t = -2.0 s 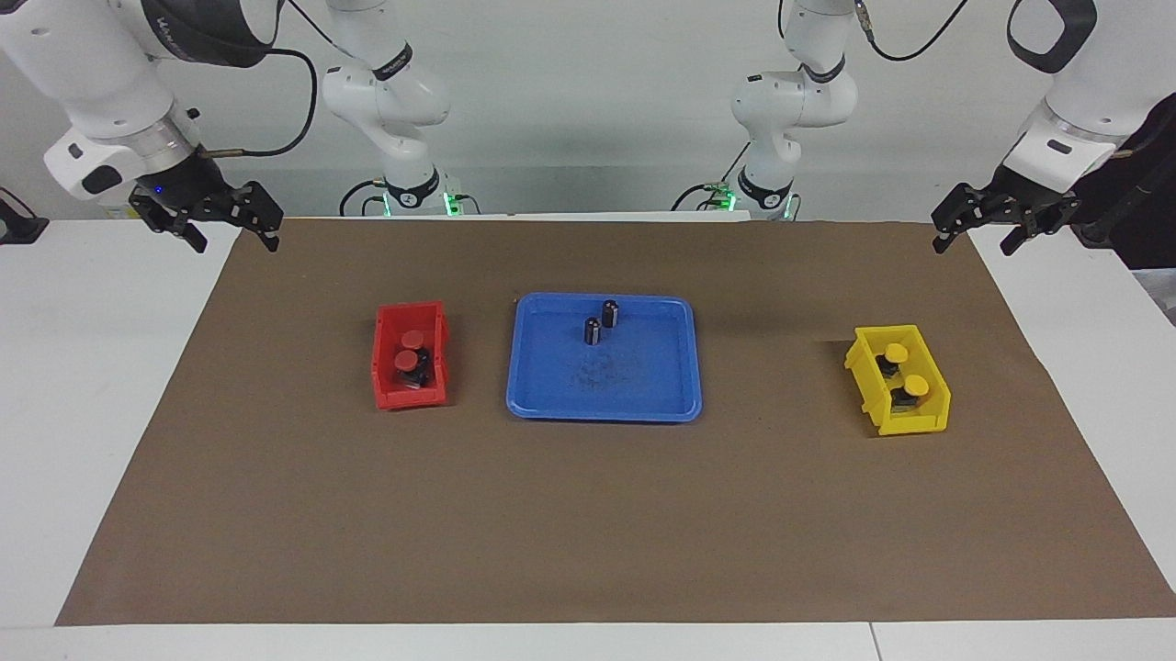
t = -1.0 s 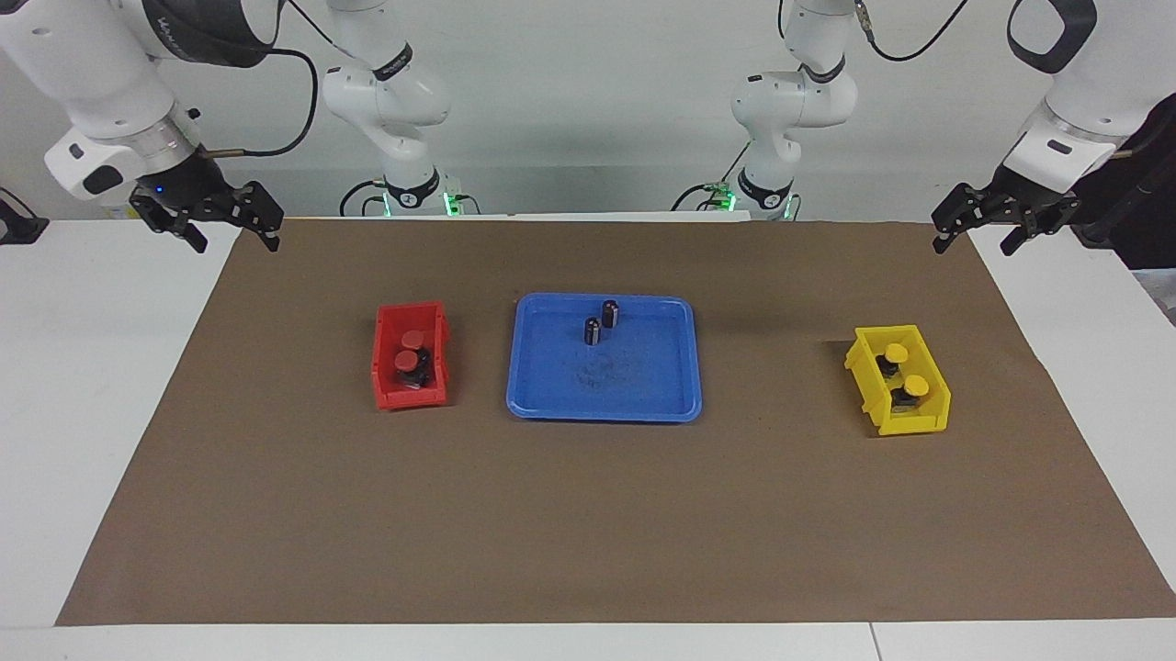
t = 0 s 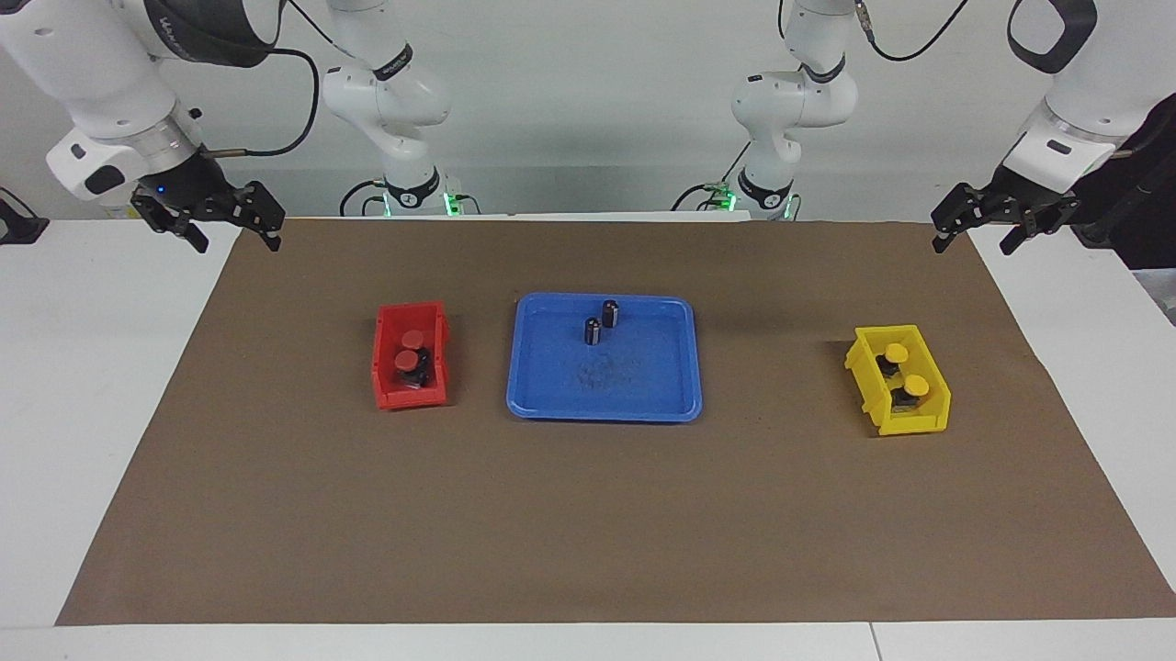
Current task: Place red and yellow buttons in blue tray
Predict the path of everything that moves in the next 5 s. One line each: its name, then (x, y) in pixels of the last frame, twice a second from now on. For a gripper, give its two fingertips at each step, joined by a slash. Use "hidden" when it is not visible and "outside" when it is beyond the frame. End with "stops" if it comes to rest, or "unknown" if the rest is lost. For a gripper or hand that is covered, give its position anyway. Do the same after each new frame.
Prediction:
red push button: (410, 369) (410, 369) (410, 369) (410, 369) (410, 369) (410, 369) (410, 369) (407, 359) (500, 353) (599, 354) (601, 364)
robot's left gripper: (942, 248)/(1006, 249) (939, 245)/(1001, 246) (938, 244)/(1001, 245) (938, 244)/(1000, 246) (937, 244)/(1000, 246) (937, 244)/(999, 245) (938, 244)/(1001, 245) (943, 302)/(1005, 301) (937, 386)/(975, 384) (912, 390)/(947, 386) (904, 392)/(927, 389)
robot's right gripper: (206, 247)/(272, 246) (212, 248)/(280, 247) (301, 323)/(368, 320) (367, 372)/(422, 371) (384, 366)/(421, 366) (389, 366)/(423, 366) (395, 368)/(422, 368) (391, 359)/(415, 358) (477, 352)/(503, 352) (595, 351)/(618, 352) (590, 363)/(612, 364)

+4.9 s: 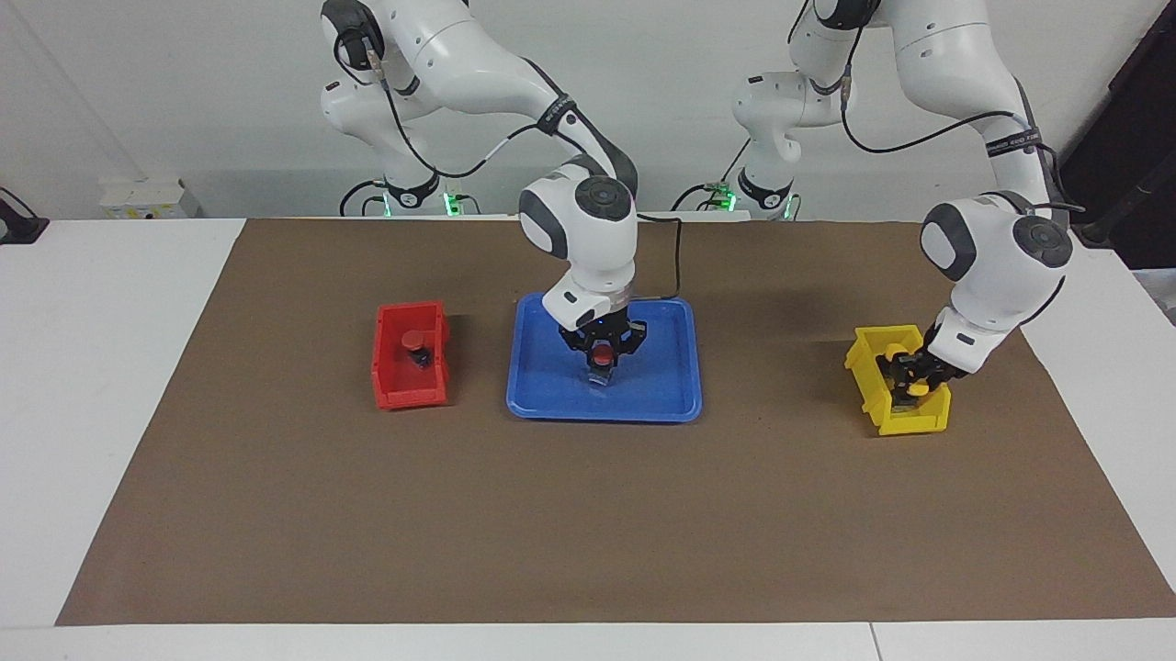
red push button: (417, 349) (417, 349) (417, 349) (417, 349) (417, 349) (417, 349) (417, 349) (429, 348) (492, 343) (530, 364) (547, 368)
yellow push button: (910, 391) (943, 376) (724, 359) (647, 364) stops
yellow push button: (891, 360) (891, 360) (891, 360) (891, 360) (891, 360) (891, 360) (891, 360) (891, 360) (891, 360) (891, 360) (918, 347)
robot's left gripper: (901, 392)/(931, 389) (942, 376)/(966, 373) (707, 355)/(732, 351) (630, 363)/(652, 360) (629, 367)/(660, 362) (745, 308)/(801, 296) (904, 322)/(960, 319) (905, 343)/(949, 340) (888, 350)/(928, 349) (880, 356)/(917, 355) (902, 350)/(925, 349)
robot's right gripper: (590, 362)/(613, 364) (569, 359)/(610, 363) (420, 335)/(467, 336) (388, 332)/(427, 330) (388, 342)/(424, 340) (399, 344)/(434, 341) (396, 344)/(429, 340) (402, 342)/(424, 339) (460, 333)/(484, 332) (525, 365)/(547, 364) (534, 361)/(559, 360)

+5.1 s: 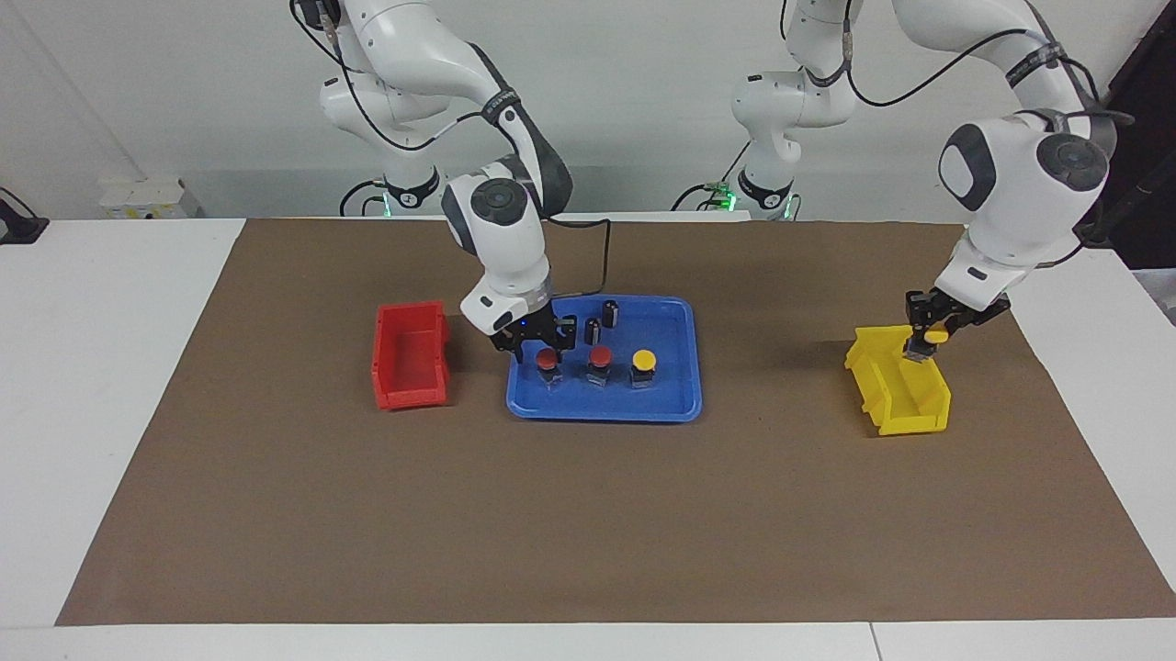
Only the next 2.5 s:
yellow push button: (926, 343) (788, 336) (697, 340) (685, 361) (679, 370) (678, 371)
robot's left gripper: (918, 338)/(943, 337) (766, 328)/(790, 325) (683, 332)/(706, 331) (675, 359)/(697, 358) (668, 370)/(695, 368) (672, 371)/(705, 369)
robot's right gripper: (525, 361)/(558, 361) (362, 309)/(422, 317) (252, 235)/(319, 240) (223, 242)/(287, 247) stops

